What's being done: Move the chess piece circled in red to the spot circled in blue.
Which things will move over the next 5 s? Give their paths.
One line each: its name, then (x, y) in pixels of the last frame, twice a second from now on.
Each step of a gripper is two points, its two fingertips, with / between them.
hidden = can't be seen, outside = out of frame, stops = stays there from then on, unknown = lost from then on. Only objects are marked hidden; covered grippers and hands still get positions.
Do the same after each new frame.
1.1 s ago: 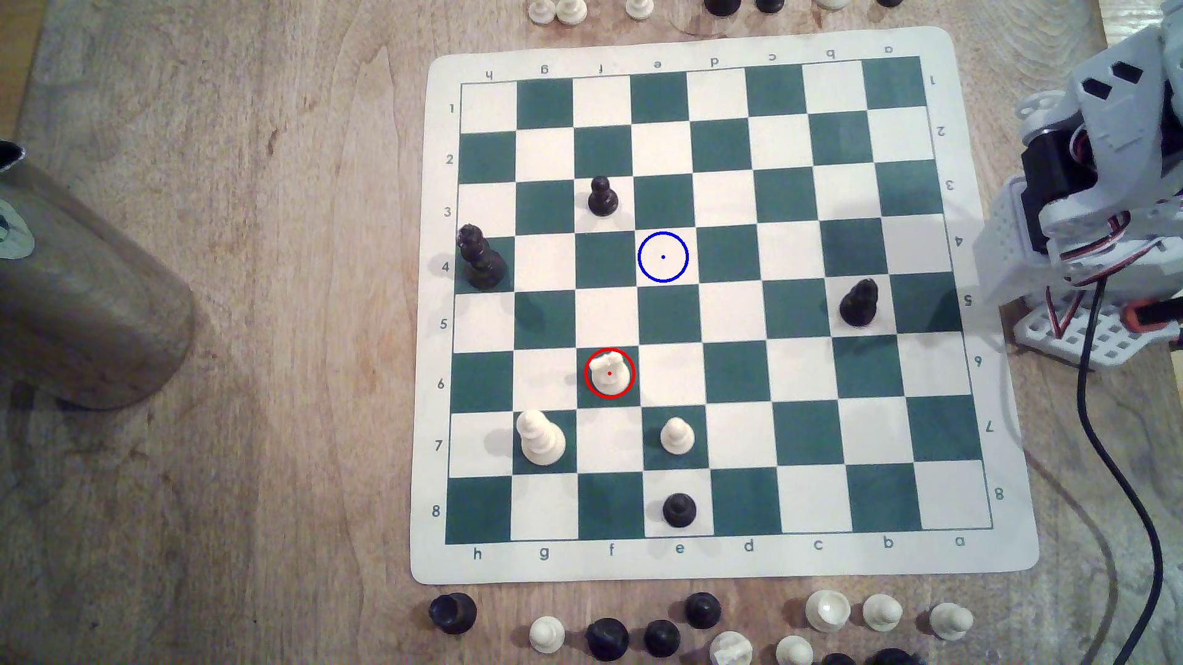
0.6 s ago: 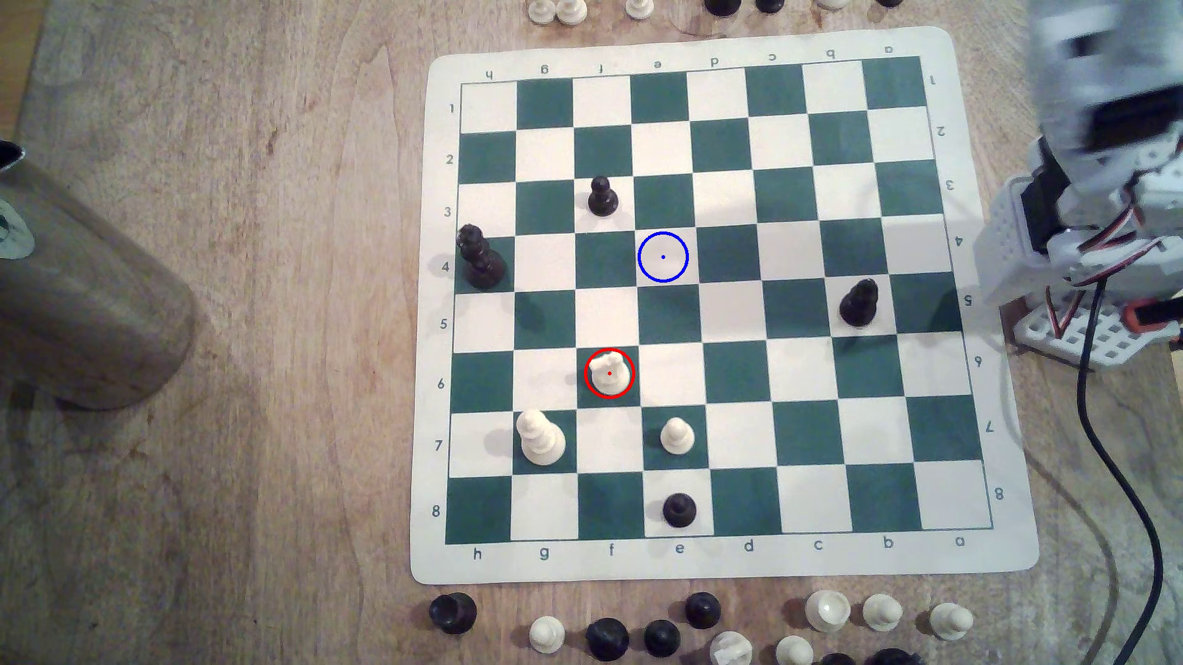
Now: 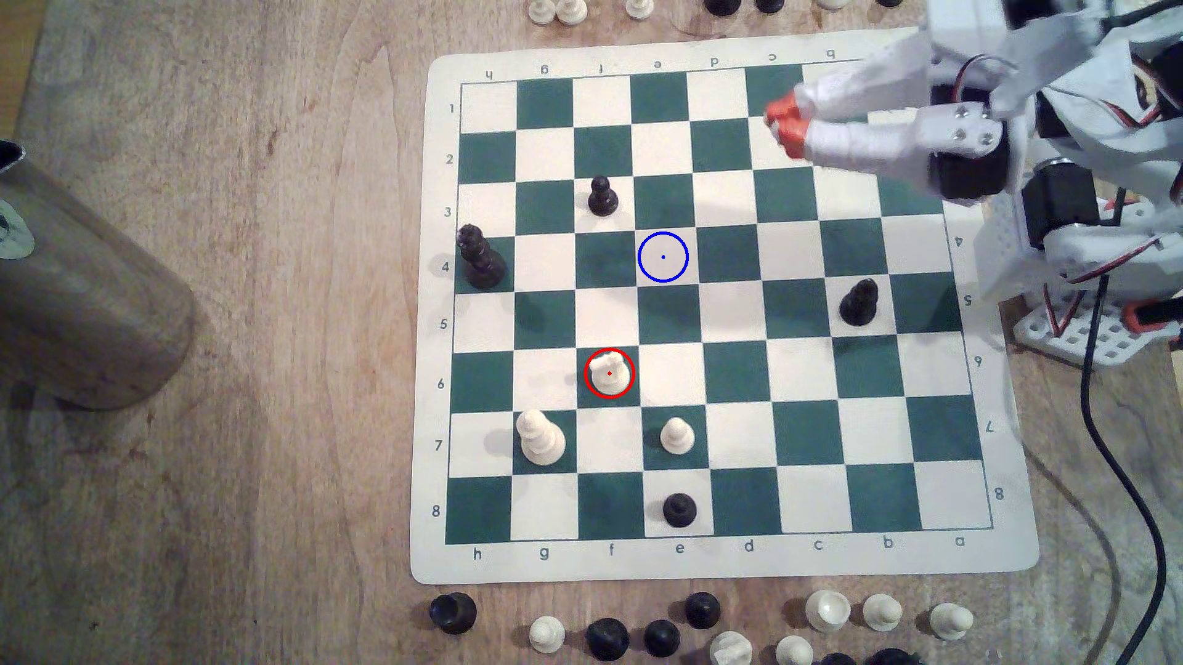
white chess piece: (610, 373) (610, 373) (610, 373) (610, 373) (610, 373) (610, 373) (611, 373) (612, 373) (618, 319) (629, 258) (653, 214)
gripper: (761, 138)/(761, 138) (765, 277)/(771, 290) (690, 316)/(709, 363) (642, 335)/(654, 372) (606, 366)/(617, 402) (594, 358)/(604, 393) (596, 370)/(602, 394) (594, 378)/(595, 383) (587, 337)/(588, 342) (627, 238)/(627, 244) (637, 206)/(637, 211)

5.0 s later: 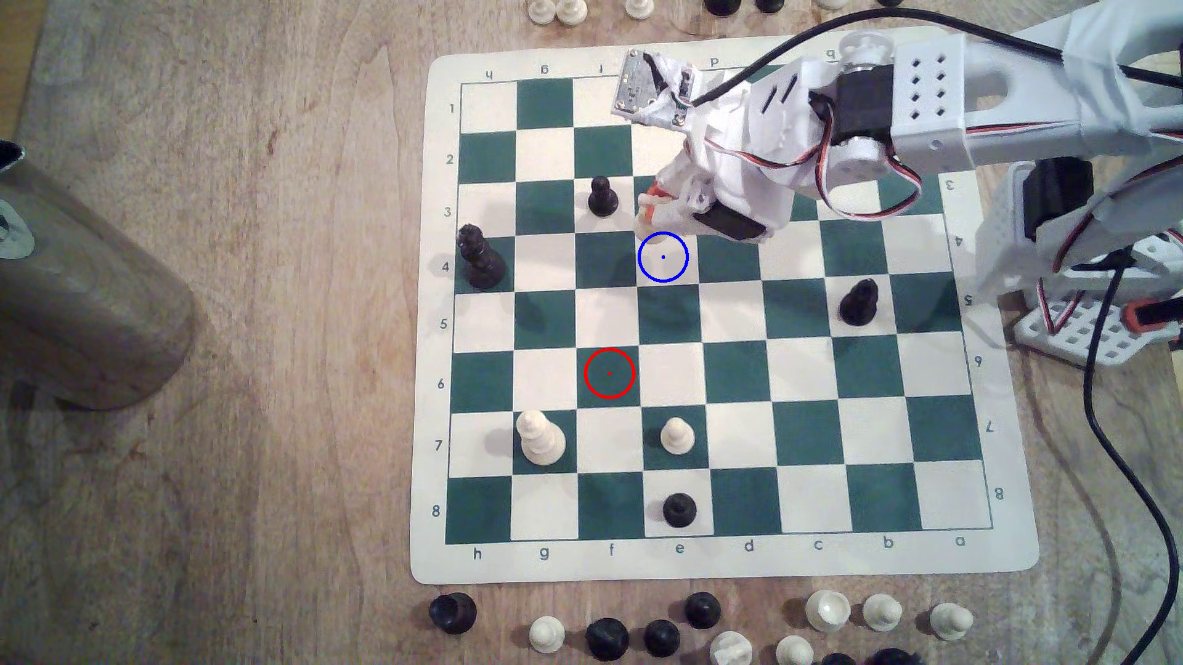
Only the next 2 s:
white chess piece: (653, 214) (662, 248) (664, 255) stops
gripper: (637, 206)/(637, 211) (641, 232)/(641, 237) (642, 238)/(642, 243) (648, 244)/(649, 263) (685, 249)/(691, 320)

